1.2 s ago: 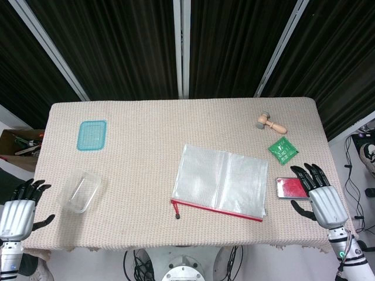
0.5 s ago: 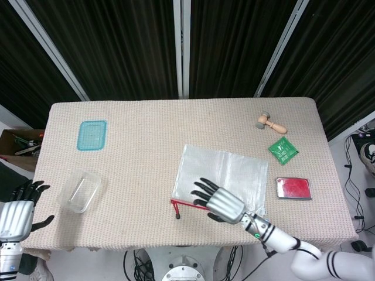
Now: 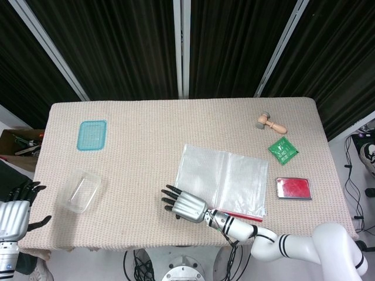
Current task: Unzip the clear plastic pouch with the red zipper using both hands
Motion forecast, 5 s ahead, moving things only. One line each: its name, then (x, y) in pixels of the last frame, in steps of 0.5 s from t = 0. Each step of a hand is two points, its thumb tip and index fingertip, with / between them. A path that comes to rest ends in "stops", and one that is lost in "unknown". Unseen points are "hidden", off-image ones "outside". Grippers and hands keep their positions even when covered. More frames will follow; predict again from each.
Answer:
clear plastic pouch with red zipper: (221, 182) (221, 182) (221, 182) (221, 182) (215, 184) (204, 186) (200, 187) stops
left robot hand: (51, 217)/(46, 187) (51, 216)/(46, 187) (52, 216)/(47, 187) (57, 214)/(52, 184) (88, 201)/(88, 172) (123, 198)/(127, 167) (142, 201)/(149, 170) (151, 204)/(159, 173) (153, 204)/(163, 174) (152, 203)/(163, 174) (151, 203)/(160, 177)
right robot hand: (177, 217)/(165, 208) (176, 217)/(165, 207) (175, 217)/(166, 208) (171, 217)/(163, 208) (160, 214)/(152, 206) (151, 210)/(143, 202) (149, 207)/(140, 200) (150, 205)/(141, 198) stops

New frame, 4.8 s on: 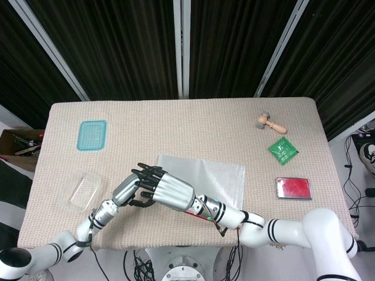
clear plastic pouch with red zipper: (200, 187) (197, 187) (194, 186) (190, 185) (187, 185) (184, 184) (182, 183) (178, 180) (175, 175) stops
left robot hand: (152, 203)/(162, 174) (149, 203)/(157, 180) (149, 198)/(151, 187) (147, 195)/(147, 189) (145, 192)/(144, 187) (141, 187)/(140, 183) (137, 181)/(136, 177) (131, 175)/(130, 170) (125, 166)/(123, 162) (124, 166)/(122, 162) (127, 168)/(125, 164)
right robot hand: (150, 201)/(141, 195) (154, 207)/(145, 200) (159, 206)/(152, 200) (162, 206)/(154, 200) (163, 206)/(155, 201) (166, 206)/(158, 201) (173, 207)/(165, 201) (187, 214)/(180, 208) (203, 223)/(197, 216) (214, 229)/(209, 222) (219, 230)/(213, 222)

